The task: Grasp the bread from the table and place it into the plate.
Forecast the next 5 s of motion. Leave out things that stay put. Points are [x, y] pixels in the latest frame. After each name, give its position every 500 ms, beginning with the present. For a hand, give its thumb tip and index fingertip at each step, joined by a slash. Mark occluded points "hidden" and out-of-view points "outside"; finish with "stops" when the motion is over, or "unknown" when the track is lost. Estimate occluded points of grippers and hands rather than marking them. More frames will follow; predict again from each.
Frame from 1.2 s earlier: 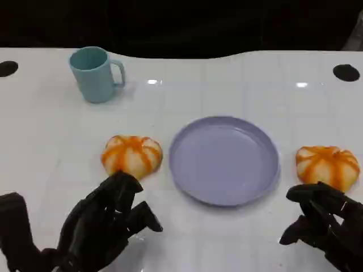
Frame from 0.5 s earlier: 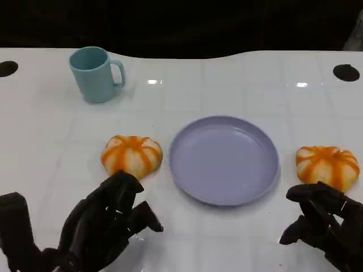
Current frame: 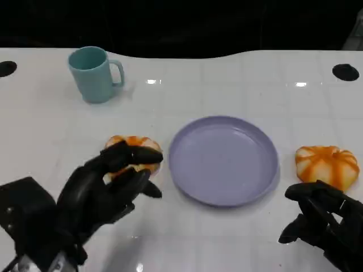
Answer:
orange-striped bread bun: [132, 157] [132, 157] [132, 157] [132, 157] [133, 157] [135, 150] [141, 124] [157, 98] [185, 122] [213, 146] [230, 161]
left robot hand: [161, 196]/[162, 158] [143, 186]/[158, 133] [136, 180]/[150, 117] [138, 175]/[148, 124] [141, 171]/[148, 133] [143, 165]/[147, 134] [150, 142]/[150, 115] [161, 115]/[164, 89] [183, 129]/[194, 99] [204, 143]/[225, 109] [217, 138]/[239, 102]

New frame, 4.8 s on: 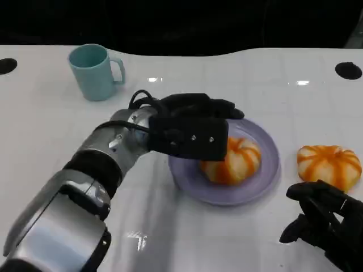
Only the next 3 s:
left robot hand: [217, 151]/[243, 116] [218, 118]/[233, 80] [206, 116]/[204, 75] [164, 185]/[143, 146] [163, 202]/[141, 162] [161, 218]/[140, 178] [161, 231]/[138, 191]

